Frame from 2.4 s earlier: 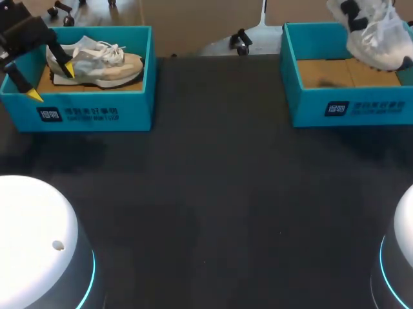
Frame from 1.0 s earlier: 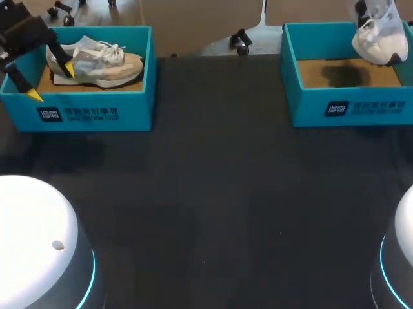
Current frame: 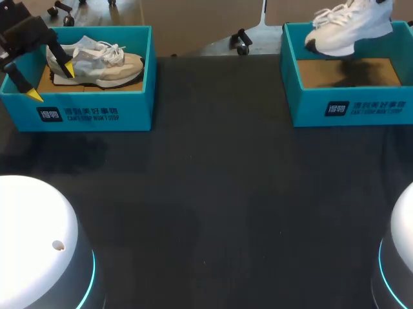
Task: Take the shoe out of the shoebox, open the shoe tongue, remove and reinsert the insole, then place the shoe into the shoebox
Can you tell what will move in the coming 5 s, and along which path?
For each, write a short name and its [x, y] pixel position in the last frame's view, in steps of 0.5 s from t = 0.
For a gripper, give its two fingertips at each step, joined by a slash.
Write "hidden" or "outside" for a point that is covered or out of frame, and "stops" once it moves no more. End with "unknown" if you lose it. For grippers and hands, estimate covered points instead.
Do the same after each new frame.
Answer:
white and beige sneaker: [354, 25] [350, 20] [353, 20] [355, 27] [357, 35] [361, 42] [360, 49] [360, 59] [360, 65] [360, 70] [360, 75]
robot's right gripper: [387, 7]/[389, 5] [394, 16]/[398, 15] [399, 12]/[403, 11] [404, 25]/[408, 24] [404, 28]/[408, 27] [410, 40]/outside [409, 40]/outside [409, 53]/outside [409, 64]/outside [410, 67]/outside [408, 72]/[412, 71]

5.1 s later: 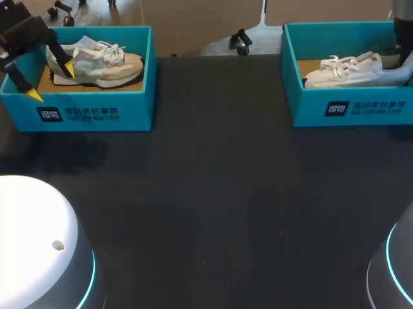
white and beige sneaker: [359, 76] [359, 80] [358, 83] [357, 86] stops
robot's left gripper: [70, 79]/[43, 100] [70, 79]/[43, 100] [70, 79]/[43, 100] [70, 79]/[43, 100] [70, 79]/[43, 100] [70, 79]/[43, 100] [70, 79]/[43, 100] [70, 79]/[43, 100] [70, 79]/[43, 100] [70, 79]/[43, 100] [58, 70]/[28, 92]
robot's right gripper: [409, 73]/outside [410, 79]/outside [406, 84]/[410, 84] [403, 88]/[407, 88] [401, 91]/[406, 91] [397, 90]/[410, 88] [388, 86]/outside [388, 74]/outside [381, 71]/outside [376, 77]/[410, 75] [377, 78]/[410, 75]

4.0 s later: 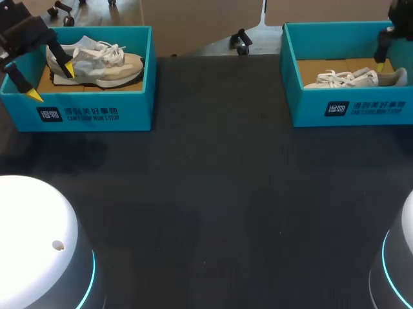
robot's left gripper: [70, 79]/[43, 100] [70, 79]/[43, 100] [58, 70]/[28, 92] [42, 50]/[10, 63] [41, 38]/[8, 47] [44, 39]/[12, 40] [57, 44]/[27, 42] [60, 43]/[30, 41] [62, 48]/[33, 47] [66, 55]/[38, 54] [66, 62]/[38, 62]

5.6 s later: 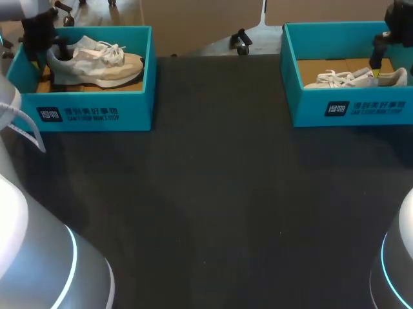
white and beige sneaker: [93, 64] [90, 60] [88, 56] [83, 46] [74, 27] [73, 30] [75, 27] [89, 46] [117, 77] [129, 98] [166, 141]
robot's left gripper: [64, 66]/[41, 67] [56, 68]/[47, 68] [51, 62]/[46, 62] [43, 49]/[37, 49] [28, 29]/[22, 29] [27, 33]/[20, 33] [22, 29]/[14, 29] [32, 47]/[24, 47] [56, 79]/[48, 79] [60, 88]/[52, 88] [106, 132]/[98, 131]

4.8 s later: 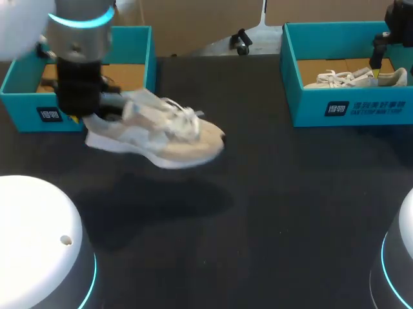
white and beige sneaker: [152, 130] [187, 158] [193, 158] [224, 187] [230, 188] [240, 216] [240, 230] stops
robot's left gripper: [86, 119]/[78, 119] [120, 145]/[111, 145] [124, 146]/[116, 146] [158, 174]/[150, 174] [165, 176]/[157, 176] [177, 198]/[169, 198] [179, 209]/[172, 208] [181, 211]/[174, 210] [187, 211]/[180, 210] [195, 214]/[171, 210] [213, 199]/[175, 200]

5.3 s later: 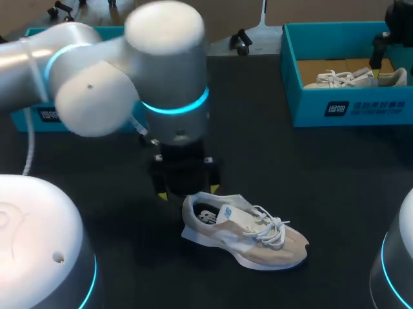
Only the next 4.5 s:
robot's left gripper: [209, 190]/[169, 197] [190, 185]/[150, 191] [160, 175]/[125, 193] [150, 169]/[124, 197] [148, 180]/[128, 208] [148, 183]/[130, 210] [155, 194]/[143, 223] [147, 201]/[142, 230] [150, 200]/[149, 229] [164, 193]/[161, 221]

